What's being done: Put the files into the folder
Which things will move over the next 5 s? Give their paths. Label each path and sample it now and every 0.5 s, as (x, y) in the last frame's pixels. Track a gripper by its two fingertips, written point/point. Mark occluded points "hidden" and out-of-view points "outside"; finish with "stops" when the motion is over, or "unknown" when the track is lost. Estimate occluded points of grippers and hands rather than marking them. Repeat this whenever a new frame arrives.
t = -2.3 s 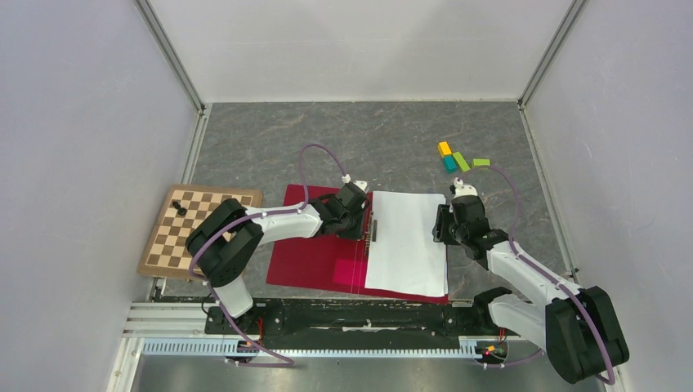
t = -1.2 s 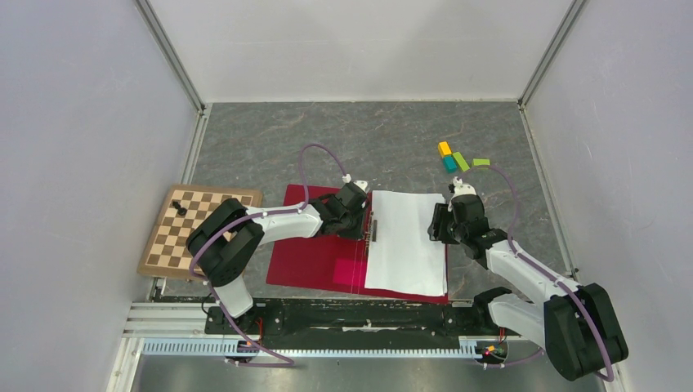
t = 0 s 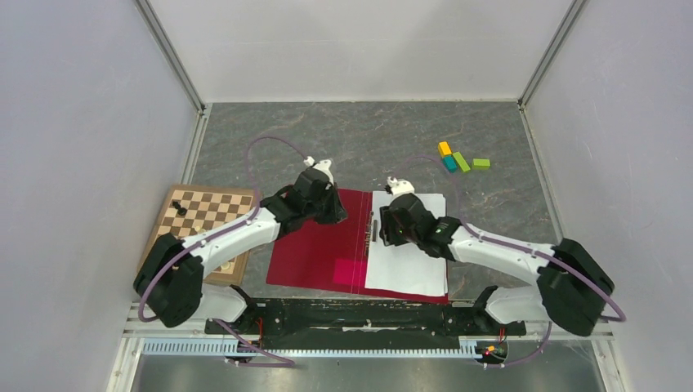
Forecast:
red folder: (361, 241) (361, 241) (361, 241) (362, 239) (367, 237) (370, 236) stops
white paper sheets: (407, 243) (407, 243) (407, 241) (409, 238) (415, 233) (418, 232) stops
robot's left gripper: (346, 215)/(346, 215) (336, 217)/(336, 217) (336, 217)/(336, 217) (338, 218)/(338, 218) (336, 225)/(336, 225) (337, 246)/(337, 246) (341, 245)/(341, 245) (341, 244)/(341, 244) (336, 242)/(337, 241) (307, 226)/(316, 222) (295, 236)/(304, 232)
robot's right gripper: (381, 233)/(391, 230) (372, 233)/(379, 231) (373, 232)/(375, 232) (373, 232)/(375, 231) (381, 225)/(384, 225) (382, 227)/(384, 227) (385, 237)/(387, 236) (386, 237)/(391, 235) (378, 224)/(385, 220) (371, 221)/(375, 218) (373, 223)/(375, 222)

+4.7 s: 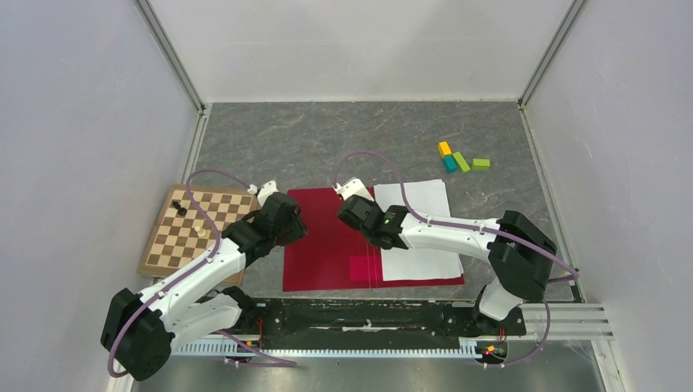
robot's left gripper: (297, 231)/(306, 227) (295, 238)/(304, 234) (303, 249)/(310, 247) (315, 255)/(319, 254) (343, 262)/(348, 260) (317, 179)/(328, 175) (317, 168)/(328, 166) (305, 189)/(316, 185) (289, 221)/(301, 214) (292, 228)/(303, 220) (292, 243)/(303, 234)
robot's right gripper: (372, 223)/(376, 220) (379, 226)/(380, 225) (393, 228)/(394, 227) (386, 225)/(386, 225) (386, 226)/(386, 225) (373, 238)/(393, 223) (412, 212)/(443, 209) (451, 211)/(478, 224) (443, 199)/(467, 210) (432, 189)/(456, 198) (426, 182)/(451, 188)

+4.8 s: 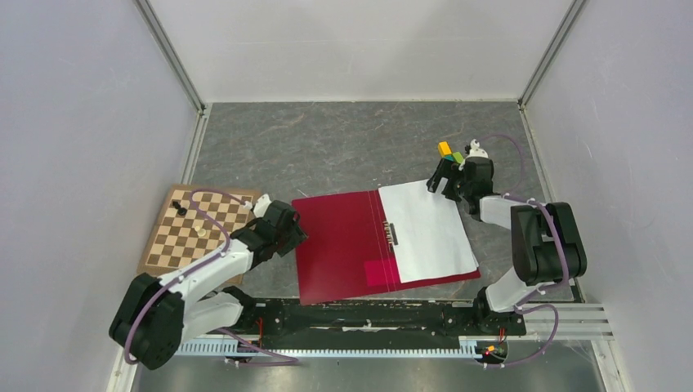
robot's left gripper: (294, 242)/(305, 234) (296, 233)/(307, 226) (314, 260)/(323, 256) (313, 265)/(330, 257) stops
robot's right gripper: (428, 183)/(453, 191) (434, 191)/(462, 196) (399, 203)/(418, 197) (379, 224)/(388, 218) (381, 226)/(385, 223) (384, 228)/(386, 226) (397, 238)/(397, 238) (383, 224)/(387, 222) (382, 225)/(384, 223) (384, 226)/(385, 225) (392, 232)/(392, 232)

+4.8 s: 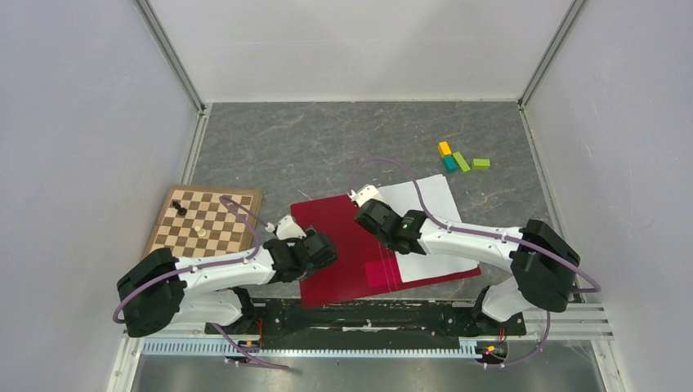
robot's left gripper: (313, 265)/(329, 253) (315, 265)/(330, 252) (315, 265)/(331, 251) (317, 263)/(333, 249) (319, 261)/(335, 247) (321, 259)/(337, 245) (322, 259)/(337, 244) (321, 258)/(337, 244) (308, 256)/(330, 245) (303, 239)/(324, 229) (304, 244)/(325, 235)
robot's right gripper: (389, 230)/(389, 229) (394, 236)/(394, 236) (394, 240)/(394, 240) (396, 241)/(396, 241) (397, 240)/(397, 240) (396, 240)/(396, 240) (396, 238)/(396, 238) (399, 239)/(400, 238) (398, 241)/(406, 236) (392, 237)/(398, 233) (392, 232)/(394, 231)

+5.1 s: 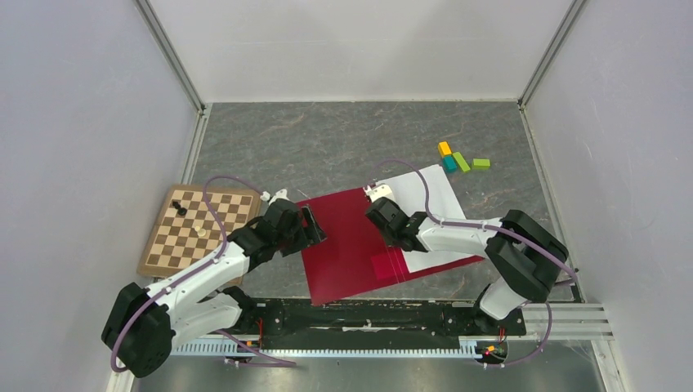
red folder: (382, 234) (381, 232) (382, 228) (384, 222) (385, 220) (387, 222) (382, 227) (379, 230) (390, 229) (403, 227) (407, 228)
white paper sheets: (427, 219) (426, 213) (427, 207) (430, 203) (432, 204) (432, 209) (424, 219) (416, 227) stops
robot's left gripper: (303, 244)/(324, 235) (302, 247)/(322, 237) (298, 248)/(318, 238) (305, 247)/(323, 237) (316, 239)/(331, 230) (322, 226)/(335, 218) (318, 219)/(334, 212) (313, 207)/(332, 199) (335, 196)/(353, 189) (394, 192)/(411, 189) (413, 200)/(428, 196)
robot's right gripper: (391, 231)/(393, 231) (392, 230)/(392, 230) (395, 218)/(396, 218) (399, 212)/(400, 212) (403, 211)/(404, 211) (400, 220)/(401, 220) (375, 236)/(378, 235) (351, 240)/(361, 237) (371, 208)/(393, 206) (415, 196)/(448, 197) (447, 199)/(482, 204)

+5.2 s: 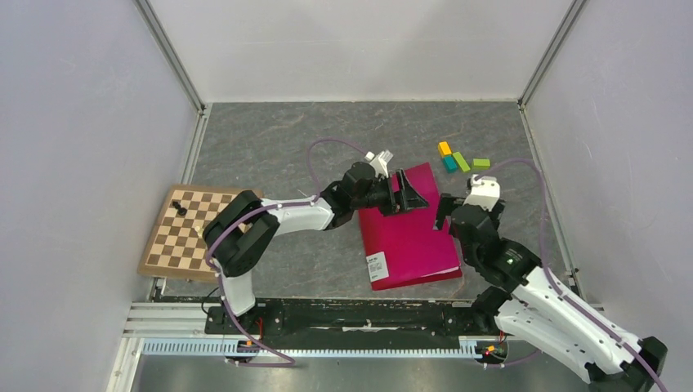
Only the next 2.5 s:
red folder: (408, 228) (409, 233) (392, 233) (383, 232) stops
white paper sheets: (412, 230) (412, 230) (397, 229) (387, 228) stops
robot's left gripper: (413, 209)/(428, 205) (395, 233)/(413, 227) (376, 231)/(395, 225) (360, 228)/(380, 223) (339, 182)/(364, 181) (316, 180)/(343, 179)
robot's right gripper: (441, 208)/(475, 212) (427, 236)/(458, 237) (408, 237)/(434, 237) (403, 237)/(430, 237) (400, 182)/(431, 181) (397, 178)/(428, 176)

